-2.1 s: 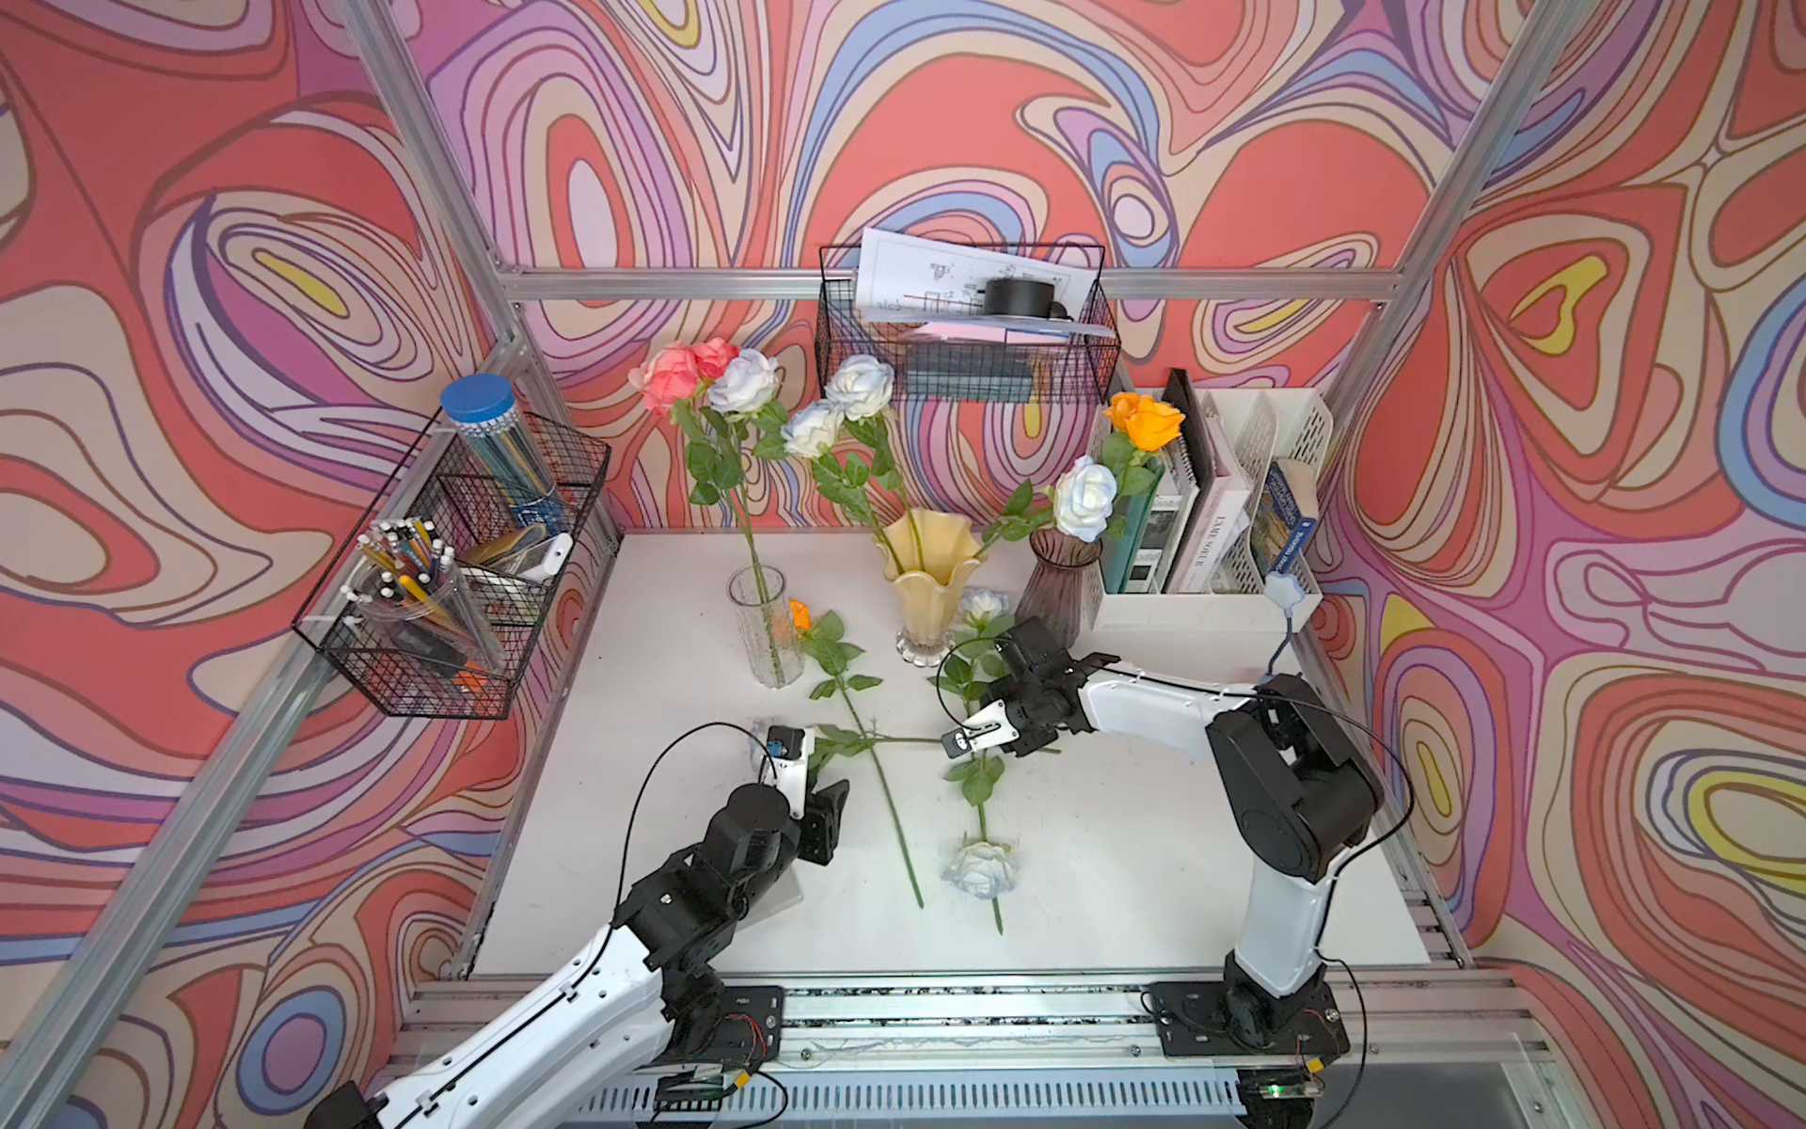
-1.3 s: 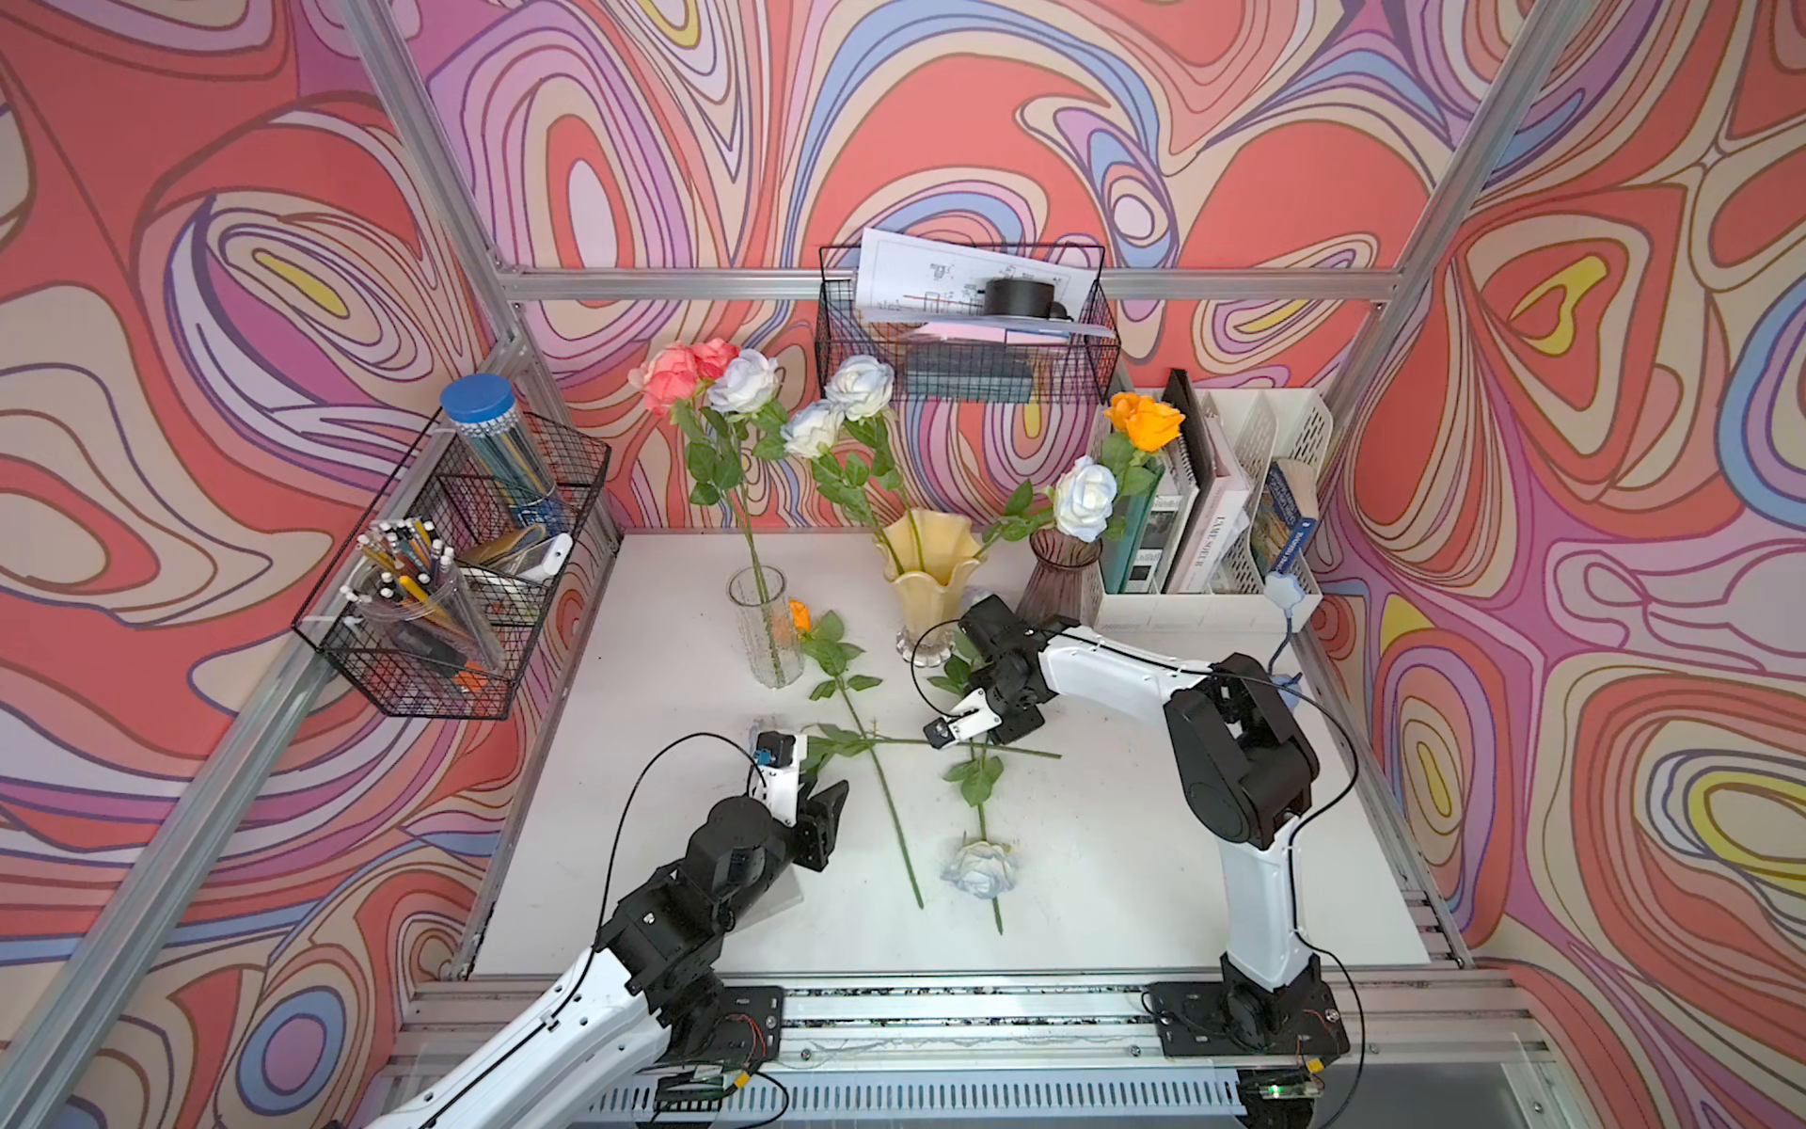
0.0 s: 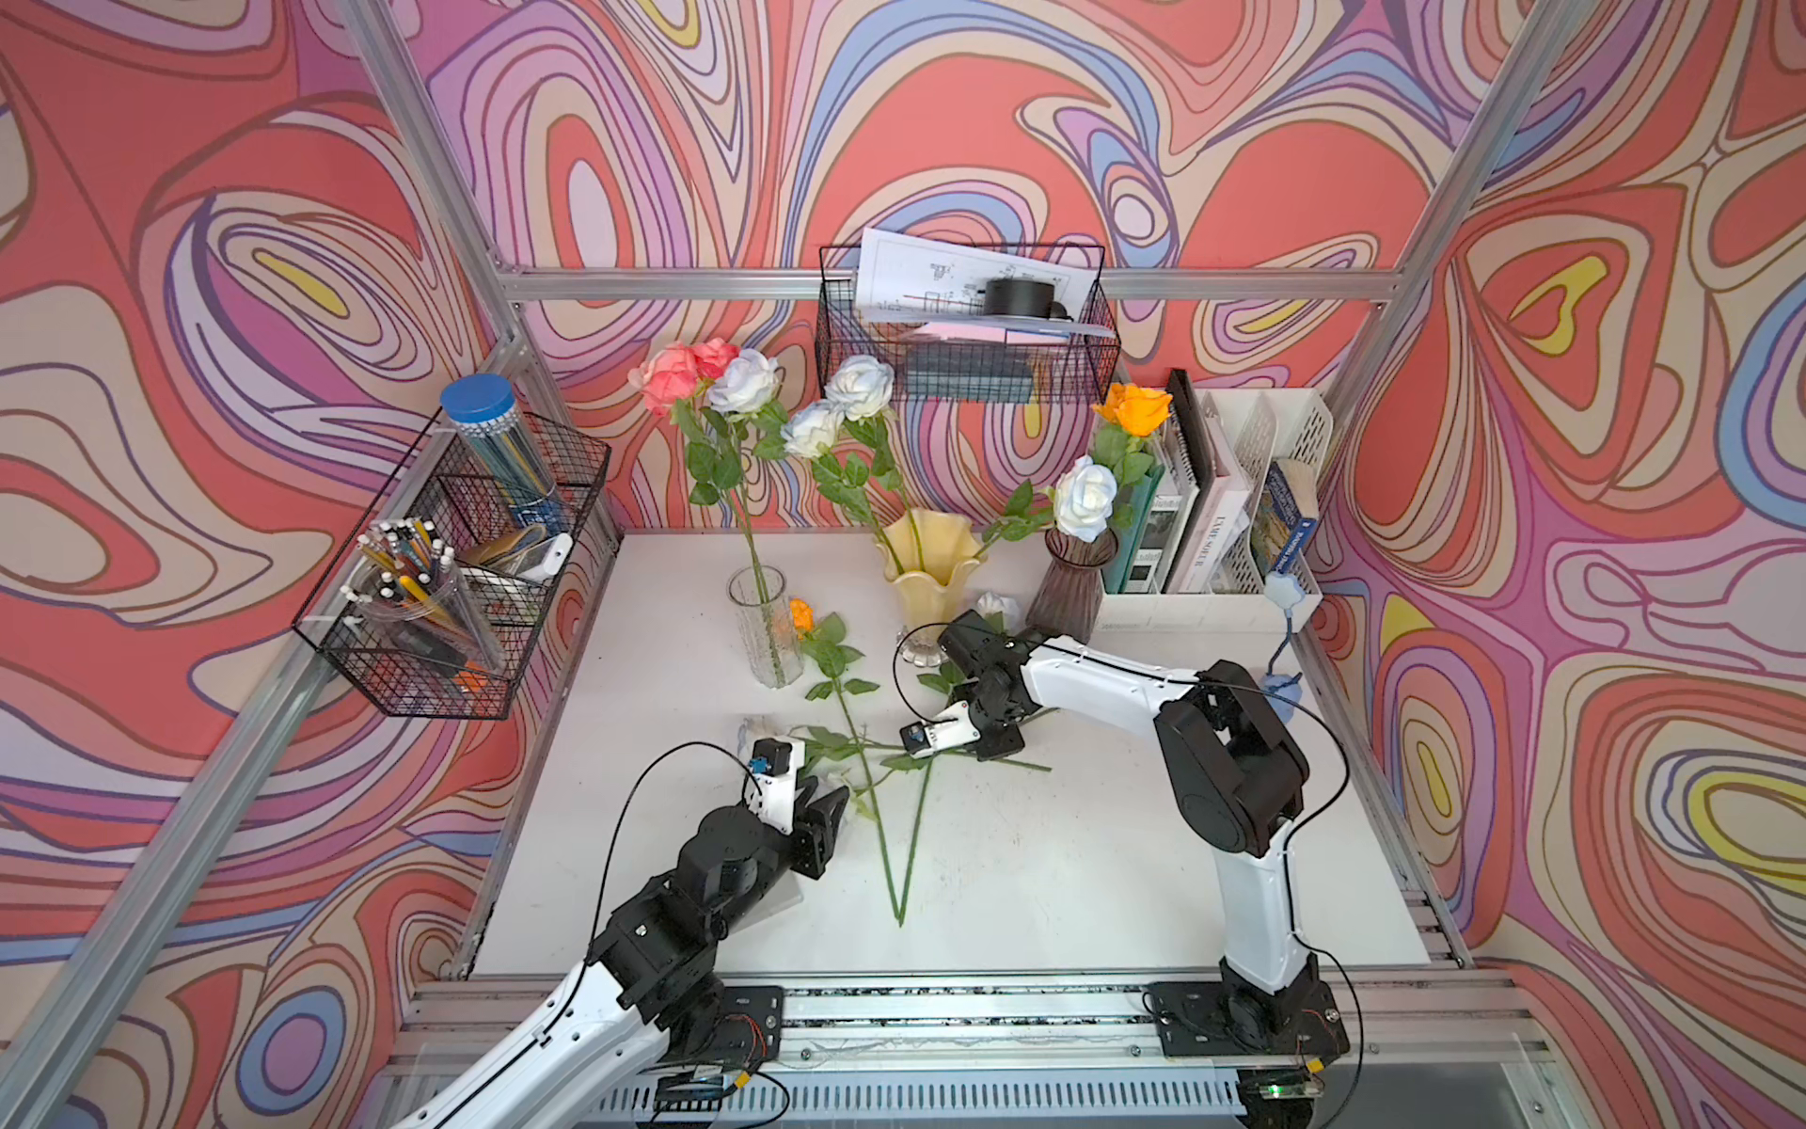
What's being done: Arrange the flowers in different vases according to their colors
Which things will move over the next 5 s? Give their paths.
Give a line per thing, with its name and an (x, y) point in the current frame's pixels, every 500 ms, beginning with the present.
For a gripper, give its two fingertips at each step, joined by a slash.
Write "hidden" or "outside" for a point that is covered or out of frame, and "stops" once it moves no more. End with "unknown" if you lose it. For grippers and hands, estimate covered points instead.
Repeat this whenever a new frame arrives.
white rose: (909, 751) (882, 693) (875, 598) (892, 485) (885, 496) (862, 555) stops
robot's left gripper: (817, 781)/(847, 791) (811, 780)/(841, 791) (816, 780)/(841, 796) (833, 783)/(860, 796) (826, 780)/(854, 792) (825, 781)/(854, 792) (895, 763)/(925, 776) (962, 722)/(980, 727) (941, 726)/(963, 732) stops
robot's right gripper: (970, 746)/(970, 744) (934, 698)/(933, 696) (902, 628)/(902, 625) (899, 429)/(900, 427) (897, 515)/(913, 494) (962, 467)/(991, 434) (1000, 668)/(1027, 665) (1067, 726)/(1096, 728) stops

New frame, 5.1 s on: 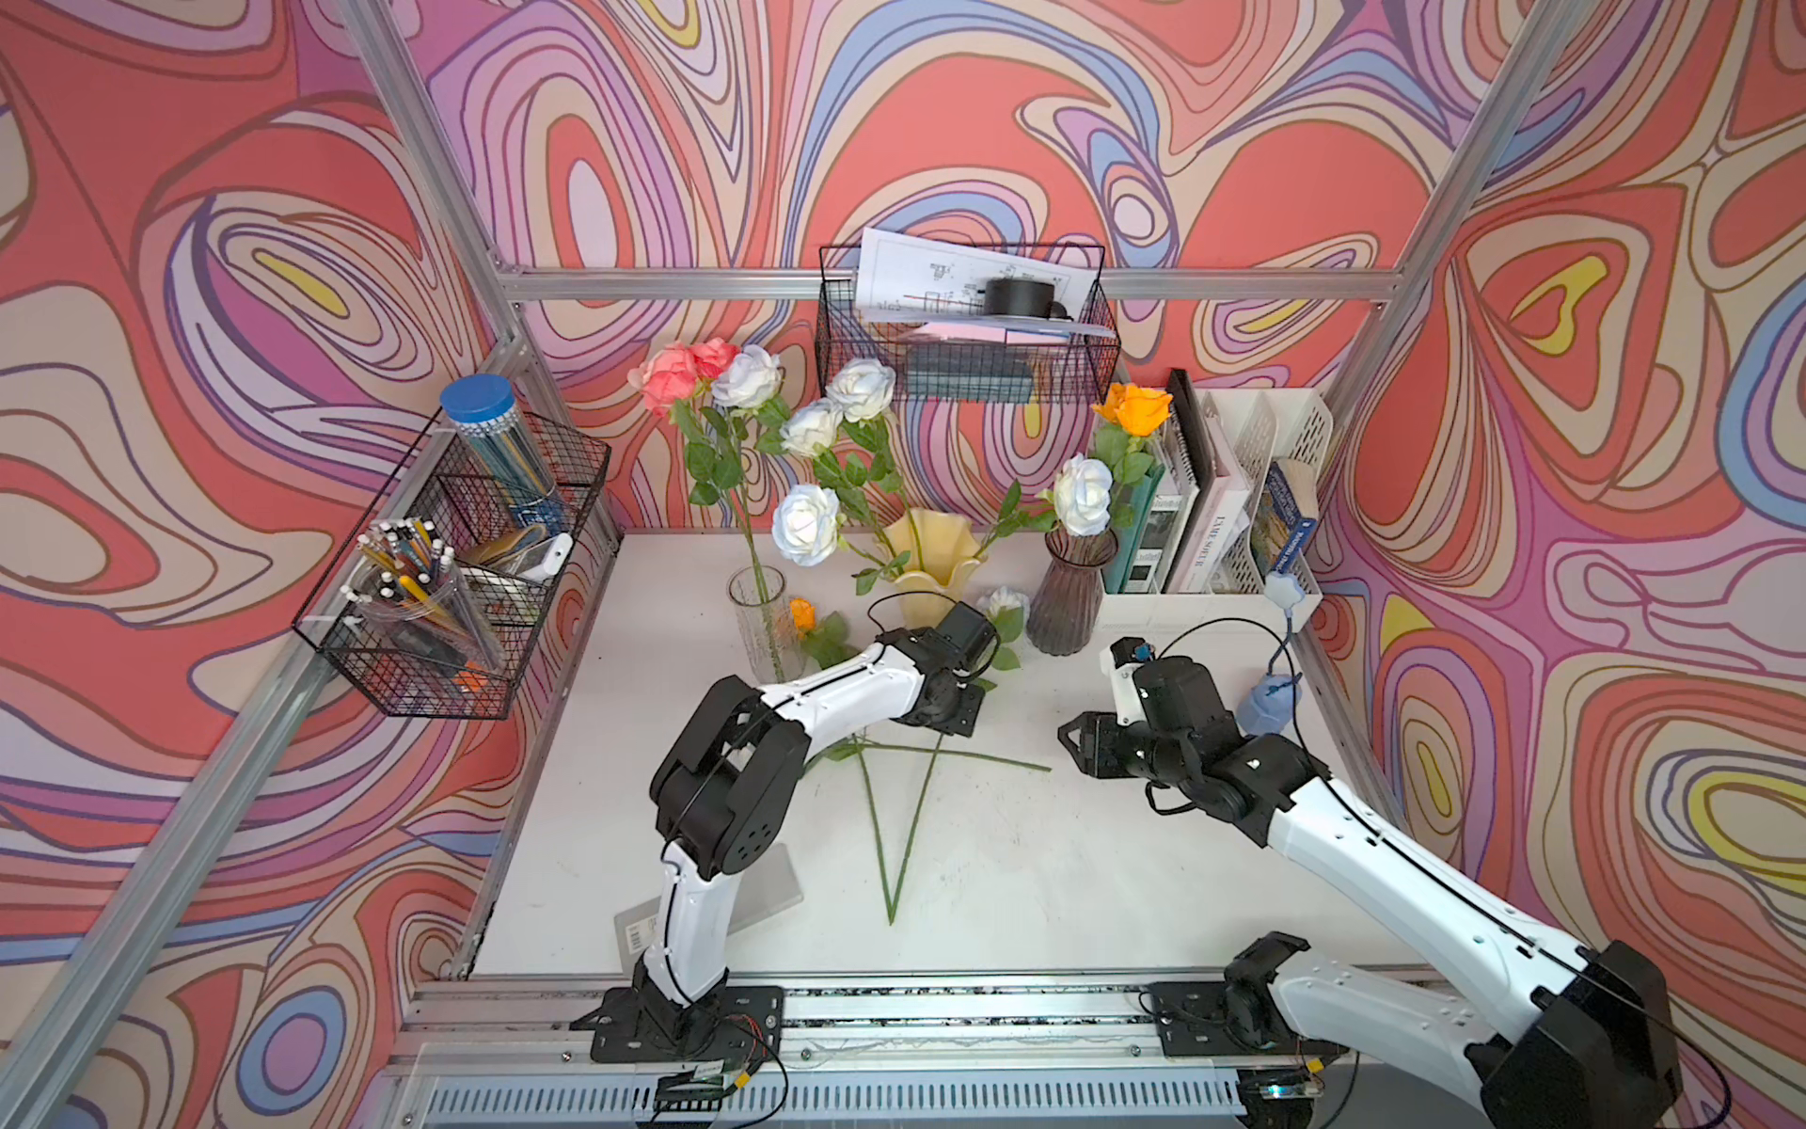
white rose: (951, 725) (987, 616) (1016, 452) (1021, 332) (1017, 248) (1031, 375) (1043, 493) stops
robot's left gripper: (953, 716)/(956, 717) (955, 726)/(958, 728) (977, 507)/(980, 510) (977, 381)/(980, 383) (972, 312)/(976, 314) (948, 459)/(979, 475) (815, 484)/(871, 492) (835, 699)/(873, 700) (848, 711)/(880, 710) (841, 715)/(869, 712) (853, 704)/(860, 703)
robot's right gripper: (1063, 732)/(1094, 732) (1078, 736)/(1110, 735) (1071, 736)/(1101, 735) (1057, 729)/(1086, 728) (1042, 725)/(1071, 724) (1037, 727)/(1067, 724) (1035, 722)/(1066, 719) (1029, 729)/(1061, 727) (1032, 745)/(1063, 742) stops

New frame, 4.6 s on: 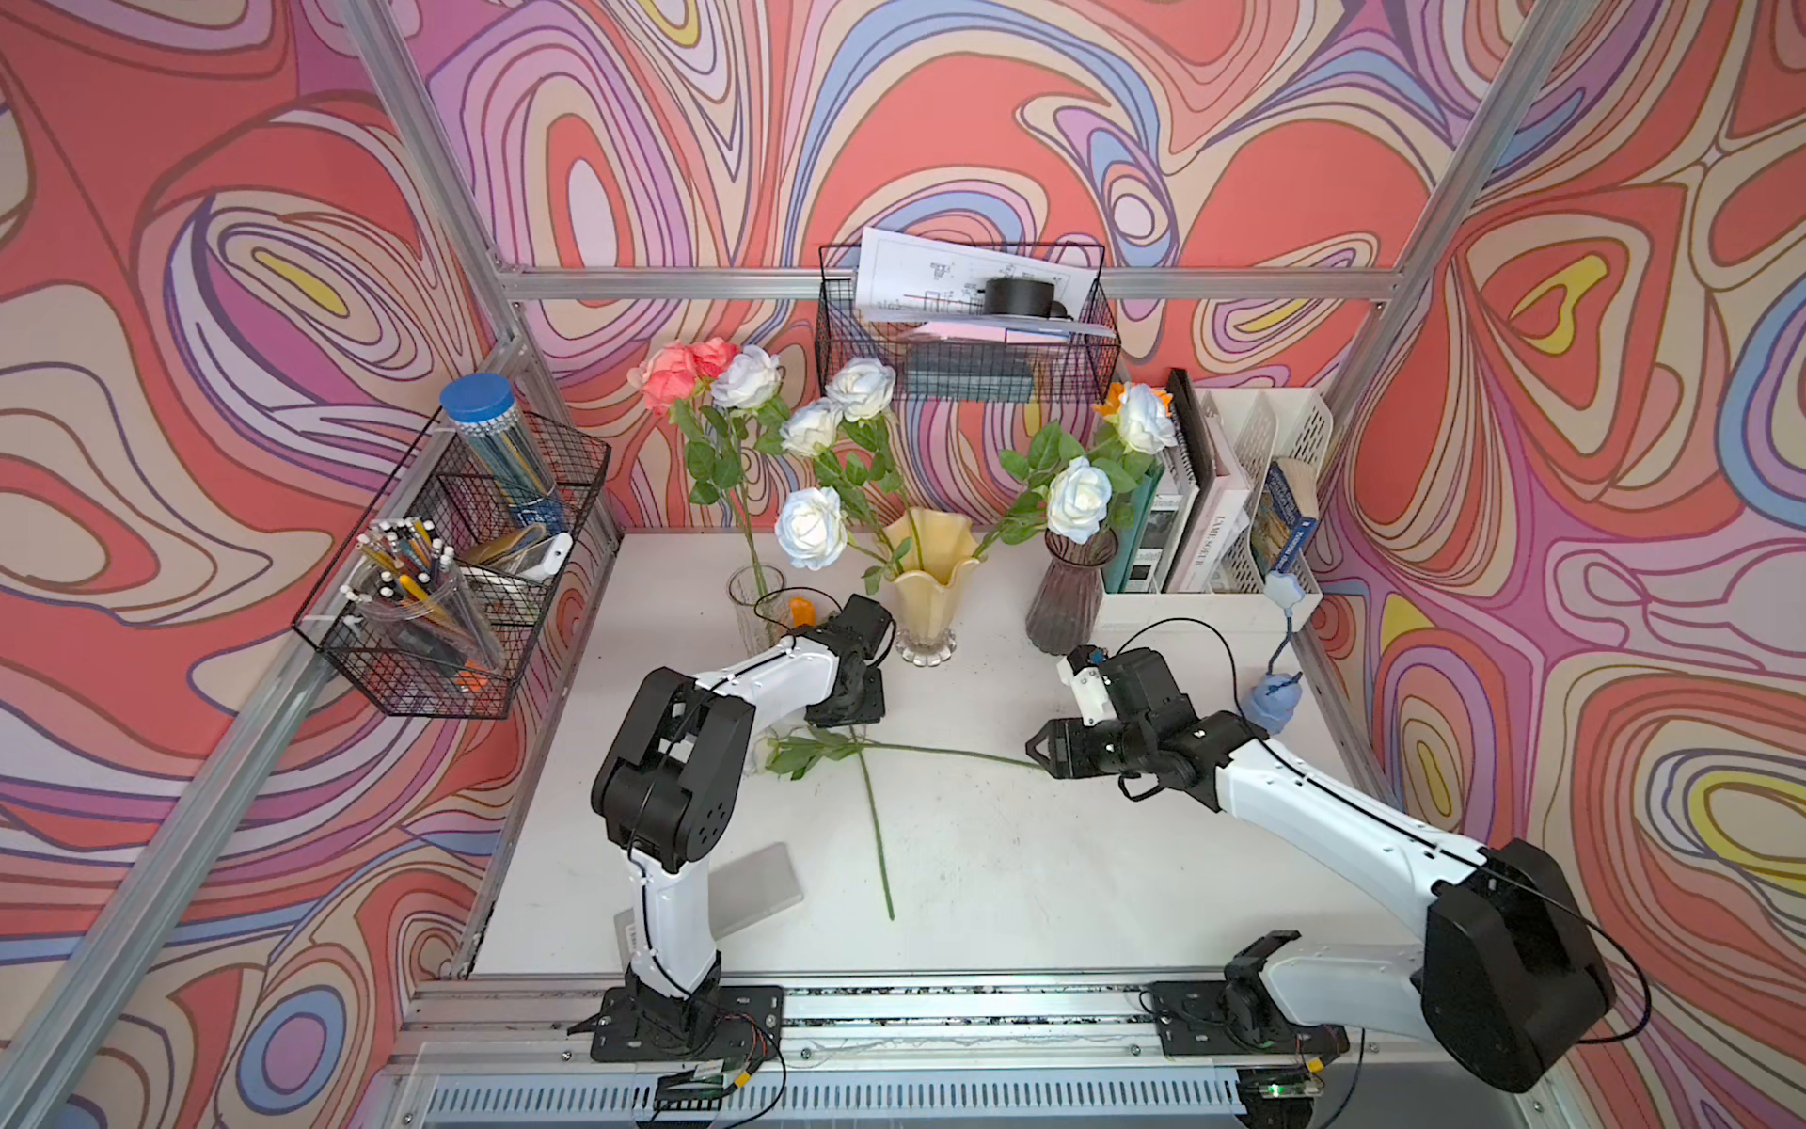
orange rose: (849, 737) (849, 731) (839, 737) (888, 792) (1106, 678) (1298, 457) (1236, 449) (1199, 480) (1182, 522) stops
robot's left gripper: (840, 714)/(866, 711) (854, 703)/(858, 702) (847, 672)/(851, 672) (891, 814)/(895, 814) (1086, 666)/(1090, 670) (1272, 473)/(1274, 479) (1231, 454)/(1233, 459) (1198, 498)/(1199, 502) (1121, 496)/(1156, 543) (1062, 515)/(1110, 566) (848, 685)/(907, 700)
robot's right gripper: (1031, 748)/(1063, 745) (1030, 749)/(1062, 746) (1039, 751)/(1071, 746) (1043, 750)/(1076, 746) (1067, 777)/(1100, 778) (1053, 778)/(1084, 781) (1056, 775)/(1086, 778) (1058, 768)/(1089, 769) (1055, 765)/(1086, 766) (1046, 760)/(1076, 761) (951, 729)/(977, 715)

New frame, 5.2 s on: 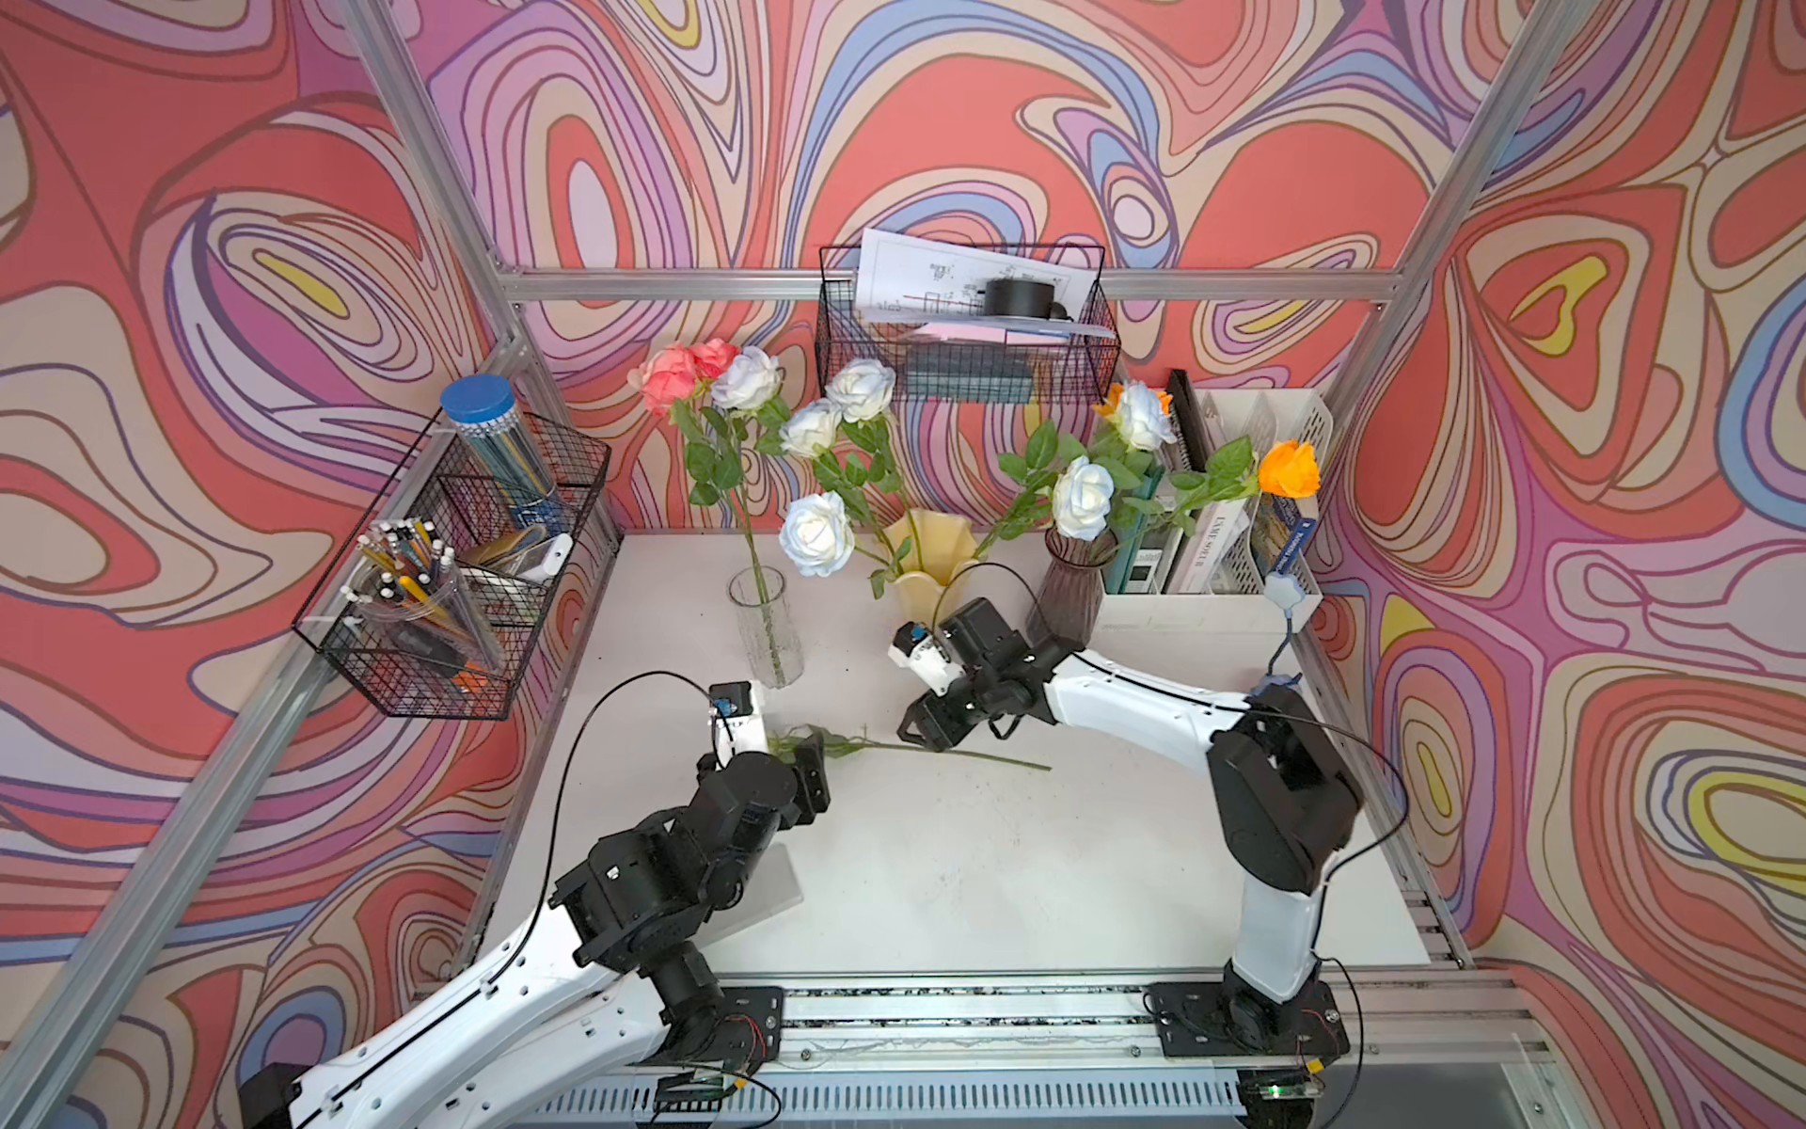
white rose: (880, 748) (878, 742) (866, 731) (866, 734) (776, 533) (880, 325) (882, 443) (863, 517) stops
robot's left gripper: (761, 741)/(822, 736) (712, 794)/(775, 779) (706, 797)/(768, 782) (688, 797)/(746, 782) (699, 795)/(750, 789) (730, 787)/(784, 785) (732, 781)/(790, 780) (734, 766)/(800, 763) (692, 721)/(769, 701) (649, 689)/(719, 668) (683, 702)/(751, 695)
robot's right gripper: (903, 734)/(926, 712) (890, 748)/(908, 719) (882, 736)/(884, 733) (888, 738)/(889, 734) (845, 576)/(847, 571) (896, 370)/(900, 368) (891, 460)/(908, 450) (950, 426)/(994, 393) (1018, 624)/(1067, 613) (1155, 624)/(1213, 635) (1158, 621)/(1220, 629)

